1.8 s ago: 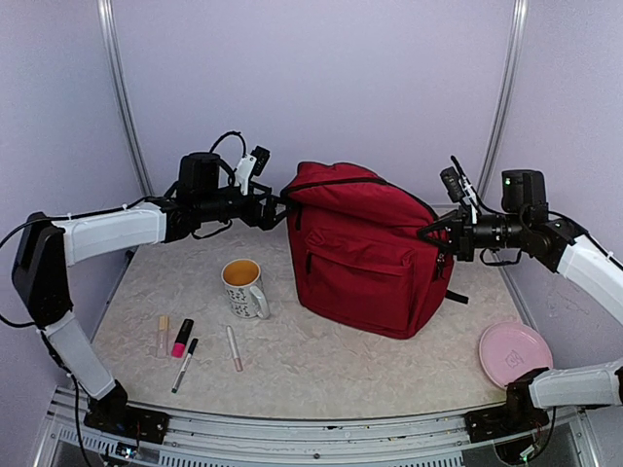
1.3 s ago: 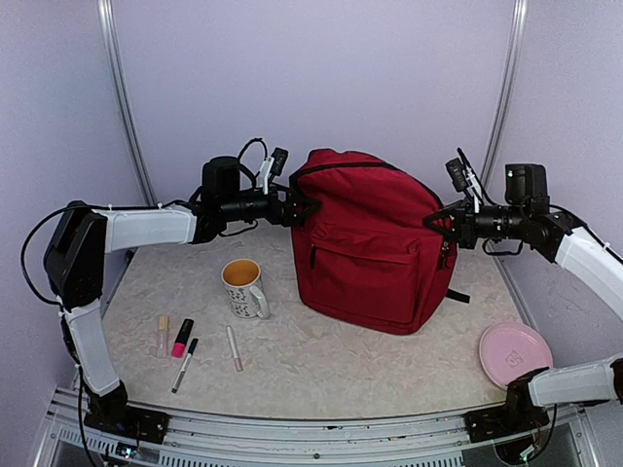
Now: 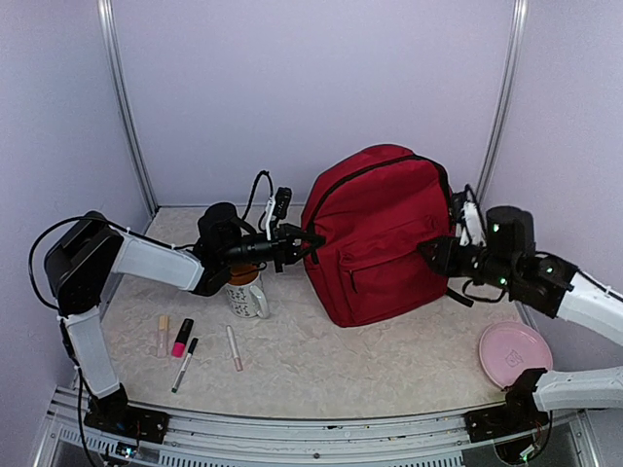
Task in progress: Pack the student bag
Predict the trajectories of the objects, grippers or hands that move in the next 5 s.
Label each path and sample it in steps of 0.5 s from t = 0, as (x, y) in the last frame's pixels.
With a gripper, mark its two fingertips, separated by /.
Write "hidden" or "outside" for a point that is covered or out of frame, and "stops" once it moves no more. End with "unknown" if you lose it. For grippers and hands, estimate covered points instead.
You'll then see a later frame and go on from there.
robot's right gripper: (417, 247)/(429, 248) (341, 287)/(351, 282) (352, 277)/(359, 273) (356, 277)/(365, 270) (348, 285)/(356, 280) (357, 272)/(357, 272) (446, 244)/(446, 244) (442, 248)/(451, 249) (390, 270)/(400, 267) (364, 251)/(370, 248) (371, 258)/(378, 253)

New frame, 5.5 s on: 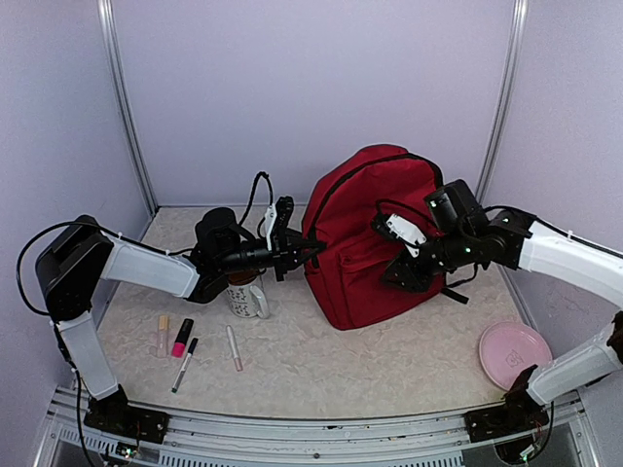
red backpack: (375, 237) (375, 237) (375, 237) (375, 237) (376, 237) (378, 240) (381, 242) (382, 243) stops
robot's left gripper: (324, 244)/(324, 245) (325, 245)/(325, 246) (325, 246)/(325, 247) (324, 245)/(325, 246) (326, 248)/(326, 249) (327, 250)/(327, 251) (328, 251)/(328, 252) (329, 253)/(329, 253) (331, 252)/(331, 253) stops
robot's right gripper: (380, 281)/(389, 268) (381, 300)/(379, 272) (386, 277)/(384, 246) (383, 273)/(378, 245) (379, 297)/(374, 280) (389, 317)/(385, 304) (389, 321)/(385, 303) (381, 305)/(379, 283) (302, 361)/(307, 332) (238, 370)/(253, 344) (235, 367)/(248, 349)

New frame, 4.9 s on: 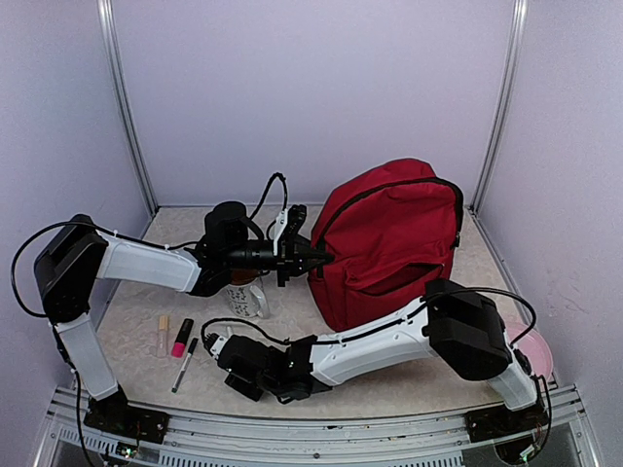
white and pale pink pen: (234, 348) hidden (239, 354) (274, 373) (310, 393) (320, 393) (342, 338) (384, 266) (394, 277) (403, 284) hidden
robot's right gripper: (234, 375)/(248, 354) (236, 361)/(243, 354) (258, 364)/(259, 363) (339, 408)/(346, 396) (314, 399)/(318, 393) (321, 393)/(321, 392) (348, 341)/(348, 341) (391, 257)/(391, 257) (396, 280)/(396, 279) (411, 290)/(411, 272) (393, 233)/(404, 189)

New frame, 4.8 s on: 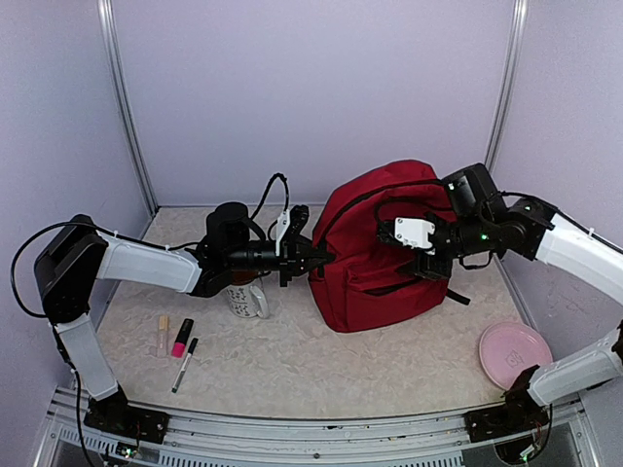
pale orange highlighter: (163, 336) (163, 336) (163, 336) (163, 336) (163, 336) (163, 336) (164, 336) (188, 319) (199, 311) stops
pink and black highlighter: (182, 338) (182, 338) (182, 338) (182, 338) (182, 338) (182, 338) (183, 338) (200, 336) (206, 336) stops
white marker with black cap: (185, 365) (185, 365) (185, 365) (185, 365) (185, 365) (185, 365) (188, 366) (205, 371) stops
robot's left gripper: (333, 256)/(333, 257) (333, 255)/(334, 256) (331, 246)/(334, 262) (254, 176)/(287, 188) (148, 283)/(180, 269) (151, 326)/(170, 314) (156, 333)/(169, 325) (162, 328)/(163, 328) (162, 312)/(179, 305) (179, 316)/(202, 312) (190, 312)/(205, 312)
robot's right gripper: (396, 271)/(398, 242) (414, 185)/(437, 149) (401, 188)/(401, 188) (409, 183)/(409, 183) (414, 185)/(414, 185) (411, 186)/(411, 186) (410, 187)/(410, 187) (408, 188)/(408, 188) stops

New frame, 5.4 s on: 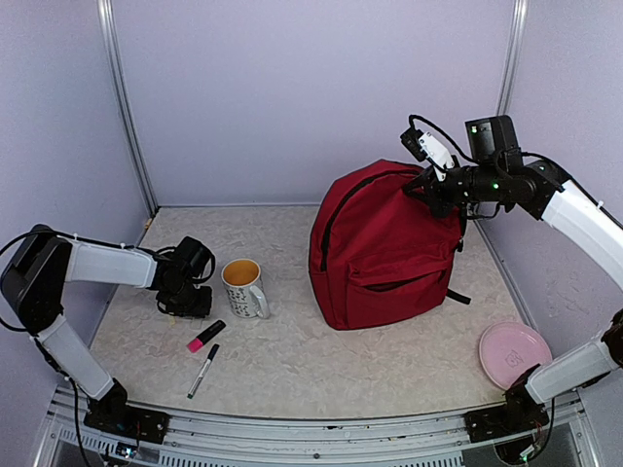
pale orange highlighter: (198, 311) (259, 289) (352, 257) (411, 263) hidden hidden hidden hidden hidden hidden hidden
robot's left gripper: (195, 311)/(203, 311) (201, 261)/(210, 262) (352, 258)/(360, 266) (404, 264)/(409, 273) (401, 268)/(406, 278) (385, 281)/(390, 294) (390, 268)/(403, 299) (239, 253)/(266, 260) (189, 319)/(218, 321) (187, 336)/(213, 336) (196, 334)/(213, 333)

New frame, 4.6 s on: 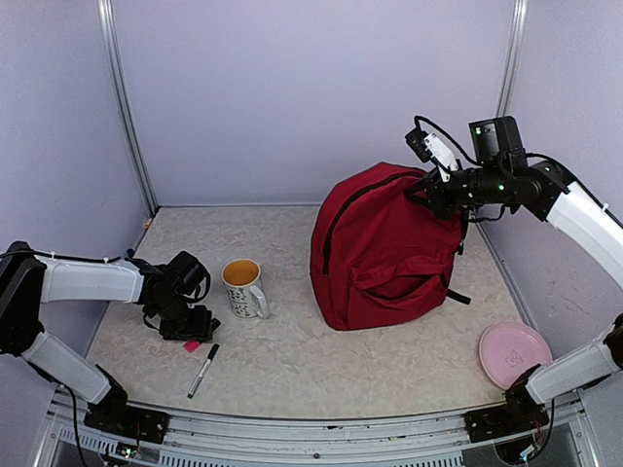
pink and black highlighter: (202, 336) (211, 336) (213, 335) (227, 303) (272, 237) hidden hidden hidden hidden hidden hidden
robot's left gripper: (187, 337)/(211, 337) (198, 334)/(215, 333) (213, 337)/(222, 338) (194, 295)/(205, 295) (353, 263)/(363, 272) (395, 270)/(400, 281) (406, 265)/(411, 276) (390, 279)/(396, 304) (391, 256)/(412, 302) (214, 323)/(245, 330) (186, 372)/(213, 380)

